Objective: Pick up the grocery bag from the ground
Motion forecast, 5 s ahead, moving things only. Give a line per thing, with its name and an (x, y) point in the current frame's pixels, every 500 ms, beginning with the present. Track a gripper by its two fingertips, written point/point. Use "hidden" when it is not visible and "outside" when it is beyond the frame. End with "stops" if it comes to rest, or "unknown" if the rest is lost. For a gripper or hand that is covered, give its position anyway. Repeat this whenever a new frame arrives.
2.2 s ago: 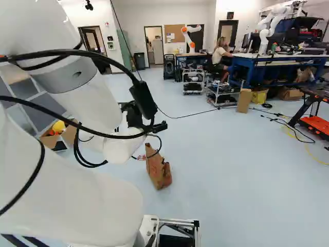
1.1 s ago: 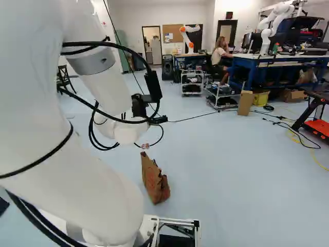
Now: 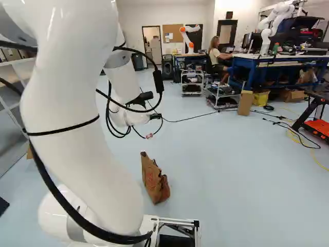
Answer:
black two-finger gripper: (132, 100)/(152, 95) (133, 113)/(153, 107) (133, 126)/(153, 118) (134, 137)/(154, 129) (136, 144)/(155, 136) (138, 150)/(156, 140) (138, 153)/(156, 144) (139, 156)/(157, 147) (140, 160)/(157, 150) (140, 163)/(158, 153) (141, 165)/(158, 156)

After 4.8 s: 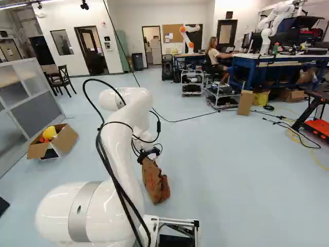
brown paper grocery bag: (155, 180) (155, 180) (155, 180) (155, 181) (155, 181) (156, 181) (156, 182) (156, 181) (156, 178) (155, 176) (155, 173)
black two-finger gripper: (141, 164)/(158, 155) (142, 167)/(158, 158) (142, 169)/(159, 161) (144, 171)/(158, 164) (146, 172)/(158, 166) (147, 171)/(156, 167) (149, 170)/(155, 168) (150, 168)/(153, 167) (149, 166)/(153, 164) (149, 163)/(152, 162) (148, 160)/(152, 159)

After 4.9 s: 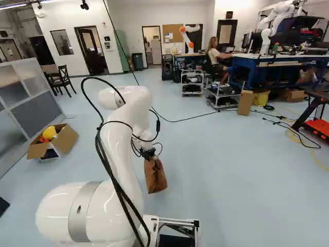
brown paper grocery bag: (155, 174) (154, 171) (154, 169) (152, 168) (151, 168) (150, 167) (148, 166) (147, 165) (147, 162) (146, 155) (148, 146)
black two-finger gripper: (148, 161)/(152, 160) (148, 158)/(151, 156) (147, 156)/(150, 154) (145, 154)/(148, 153) (143, 153)/(147, 151) (141, 152)/(145, 150) (139, 150)/(143, 149) (139, 149)/(142, 148) (139, 147)/(143, 145) (140, 140)/(144, 139) (141, 127)/(144, 126)

